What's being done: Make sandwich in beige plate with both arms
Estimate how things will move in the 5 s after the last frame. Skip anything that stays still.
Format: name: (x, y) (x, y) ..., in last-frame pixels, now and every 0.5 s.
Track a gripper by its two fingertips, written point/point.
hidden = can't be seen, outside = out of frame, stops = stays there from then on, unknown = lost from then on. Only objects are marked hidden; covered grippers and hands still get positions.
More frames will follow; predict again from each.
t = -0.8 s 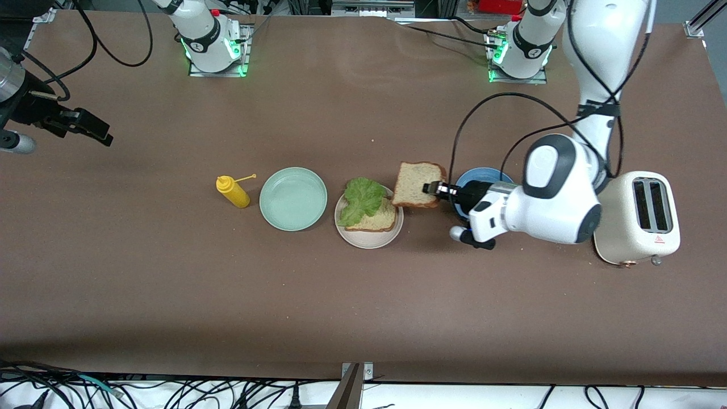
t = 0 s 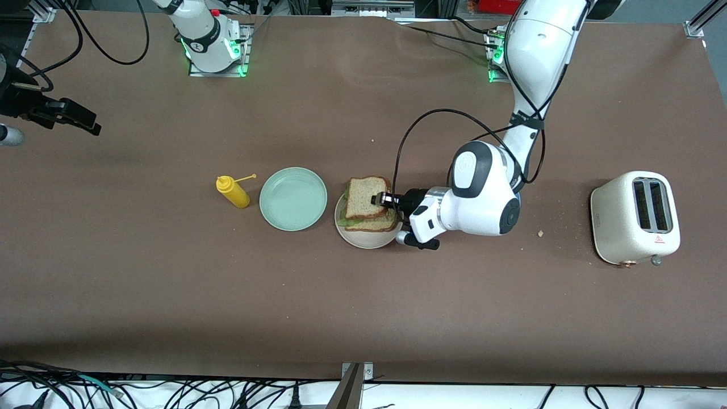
robot's left gripper: (372, 199)/(374, 199) (364, 201)/(366, 201) (367, 204)/(373, 205) (369, 208)/(386, 210) (381, 219)/(401, 220) (433, 235)/(460, 236) (500, 229)/(533, 229) (565, 219)/(602, 218) (603, 199)/(644, 199) (639, 188)/(683, 186) (635, 163)/(683, 165)

